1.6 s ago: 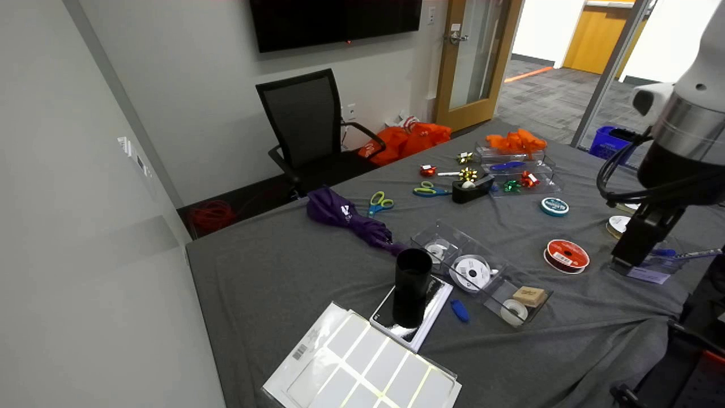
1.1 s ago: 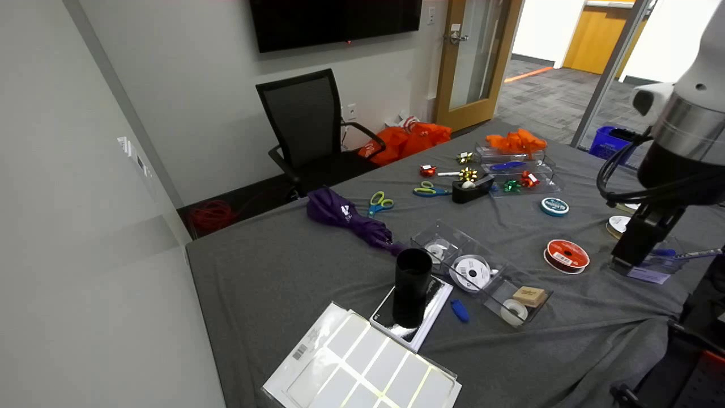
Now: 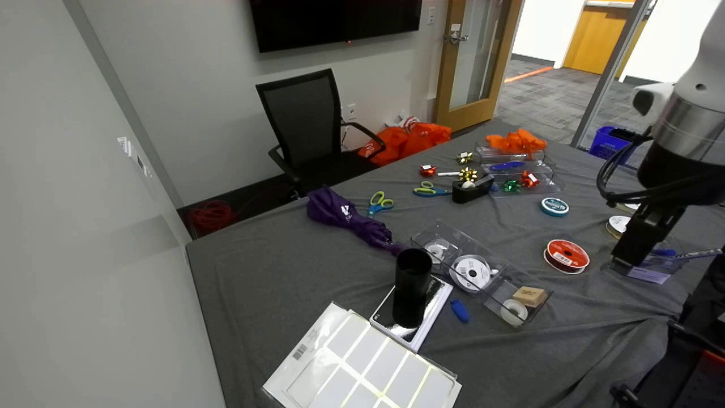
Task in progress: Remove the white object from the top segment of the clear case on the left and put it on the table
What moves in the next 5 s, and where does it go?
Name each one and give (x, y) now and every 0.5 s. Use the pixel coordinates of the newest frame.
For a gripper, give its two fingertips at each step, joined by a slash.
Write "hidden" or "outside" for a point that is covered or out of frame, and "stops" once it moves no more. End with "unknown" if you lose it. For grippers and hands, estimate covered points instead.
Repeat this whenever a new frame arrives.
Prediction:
gripper: (644, 227)/(618, 264) (642, 228)/(609, 260) (593, 208)/(549, 214) (516, 194)/(473, 183) (476, 194)/(440, 176) (473, 203)/(439, 186) (477, 201)/(443, 186) (477, 207)/(444, 198) (462, 233)/(430, 225) (445, 241)/(427, 235) (440, 237)/(433, 235)

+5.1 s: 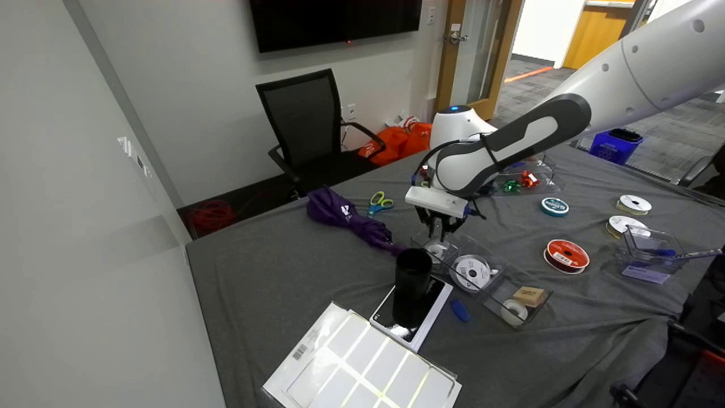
white tape roll in clear dispenser: (436, 252) (436, 252) (435, 251) (435, 250) (437, 250) (435, 248) (449, 234) (465, 219) (499, 209) (516, 206) (518, 208)
gripper: (442, 238)/(432, 235) (446, 246)/(428, 240) (448, 248)/(430, 242) (442, 245)/(432, 241) (437, 243)/(436, 243) (434, 241)/(433, 241) (435, 229)/(434, 229) (456, 213)/(454, 212) (494, 200)/(493, 200) (508, 199)/(507, 199) (507, 202)/(506, 203)

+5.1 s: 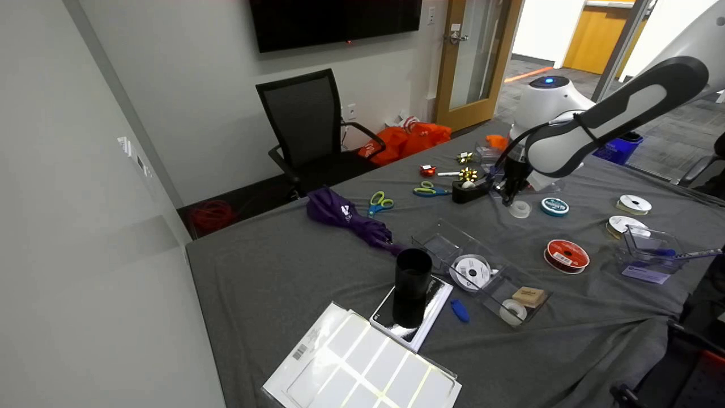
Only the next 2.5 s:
white tape roll in clear dispenser: (518, 209) (519, 209) (541, 210) (579, 211) (594, 212) (587, 224)
gripper: (507, 202)/(506, 203) (507, 202)/(506, 203) (531, 205)/(530, 206) (568, 206)/(568, 206) (586, 206)/(585, 206) (586, 213)/(586, 214)

